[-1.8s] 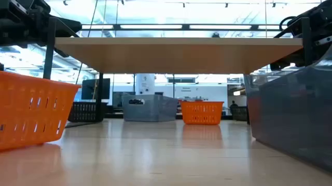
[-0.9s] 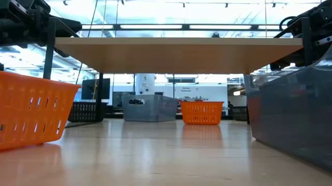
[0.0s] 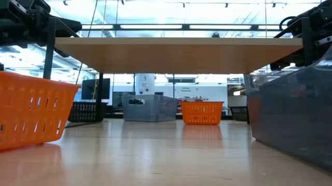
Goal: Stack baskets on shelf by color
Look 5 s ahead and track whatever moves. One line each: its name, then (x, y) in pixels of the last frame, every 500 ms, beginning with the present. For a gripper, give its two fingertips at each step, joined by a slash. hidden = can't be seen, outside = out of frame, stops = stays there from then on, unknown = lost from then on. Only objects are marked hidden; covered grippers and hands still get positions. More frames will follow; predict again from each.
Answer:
robot's left gripper: (80, 26)/(78, 24) (80, 26)/(78, 24) (80, 26)/(78, 24) (80, 26)/(78, 24) (80, 26)/(78, 24) (79, 22)/(78, 20) (81, 21)/(79, 19) (80, 10)/(78, 8) (85, 29)/(84, 27) (80, 14)/(78, 11) (80, 14)/(79, 11)
robot's right gripper: (261, 50)/(260, 50) (261, 50)/(260, 50) (261, 50)/(260, 50) (261, 50)/(260, 50) (261, 50)/(259, 51) (252, 54)/(251, 54) (252, 53)/(251, 54) (251, 49)/(251, 51) (252, 58)/(251, 59) (258, 63)/(259, 66) (261, 51)/(263, 53)

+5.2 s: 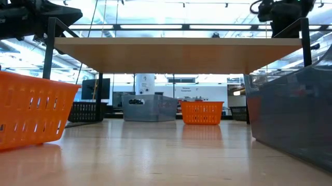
robot's left gripper: (80, 13)/(79, 11) (80, 13)/(79, 10) (80, 13)/(79, 10) (79, 12)/(78, 9) (77, 8)/(75, 5) stops
robot's right gripper: (270, 49)/(272, 51) (317, 56)/(314, 59) outside/(330, 54) outside outside/(325, 56) outside outside/(319, 89) (331, 92)/(314, 90) outside outside outside

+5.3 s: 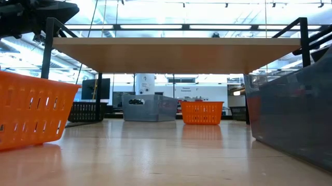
orange slotted basket: hidden hidden (297, 43) (278, 27) (247, 14) (249, 20) (236, 20) (234, 26) (233, 30) stops
robot's right gripper: outside outside (329, 27)/(328, 28) (292, 3)/(291, 3) outside (264, 2)/(263, 2) (245, 4)/(244, 6) (244, 11)/(243, 13) (241, 11)/(237, 18) (254, 20)/(247, 27) (261, 22)/(257, 28)

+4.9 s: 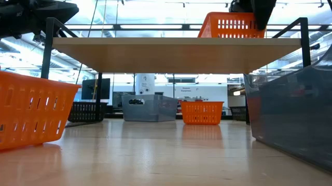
black slotted basket: (245, 114) (245, 114) (245, 114) (245, 114) (245, 114) (245, 114) (245, 114) (245, 114) (245, 114) (250, 109) (255, 86)
robot's left gripper: (76, 8)/(75, 6) (76, 8)/(74, 6) (76, 7)/(74, 4) (75, 7)/(74, 4) (75, 7)/(74, 5) (76, 6)/(74, 4) (82, 22)/(81, 19) outside outside outside (103, 6)/(104, 4)
robot's right gripper: (260, 22)/(255, 29) (269, 16)/(266, 23) (251, 9)/(247, 16) outside (227, 5)/(228, 8) (250, 46)/(250, 46) (266, 82)/(264, 81) (275, 94)/(272, 94) (267, 102)/(262, 100) (279, 117)/(274, 115) (264, 101)/(264, 101)

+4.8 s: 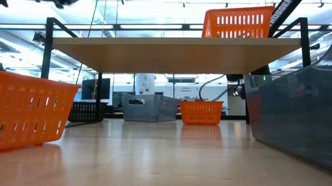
black slotted basket: (258, 102) (243, 55) (214, 18) (185, 13) (179, 22) (185, 29) (177, 33) (176, 34) (177, 31) stops
robot's left gripper: outside (113, 13)/(113, 12) (112, 14)/(112, 12) (111, 11)/(110, 8) (103, 9)/(100, 6) (103, 6)/(101, 3) stops
robot's right gripper: (272, 112)/(272, 111) (249, 70)/(249, 70) (204, 9)/(204, 9) outside (161, 6)/(161, 7) (171, 9)/(172, 13) (162, 1)/(165, 10) (186, 32)/(187, 35) (185, 21)/(185, 27) (180, 19)/(181, 25) (183, 24)/(181, 25)

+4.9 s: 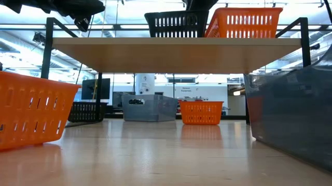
robot's left gripper: (103, 6)/(101, 3) (103, 6)/(101, 3) (103, 8)/(101, 5) (103, 8)/(101, 5) (103, 8)/(101, 5) (103, 8)/(101, 5) (103, 8)/(101, 5) (103, 8)/(101, 5) (102, 7)/(100, 4) outside outside
robot's right gripper: (185, 23)/(182, 26) outside (162, 20)/(162, 26) (163, 22)/(163, 26) (166, 25)/(165, 26) (158, 19)/(159, 23) (141, 8)/(143, 13) (147, 12)/(149, 16) outside outside outside

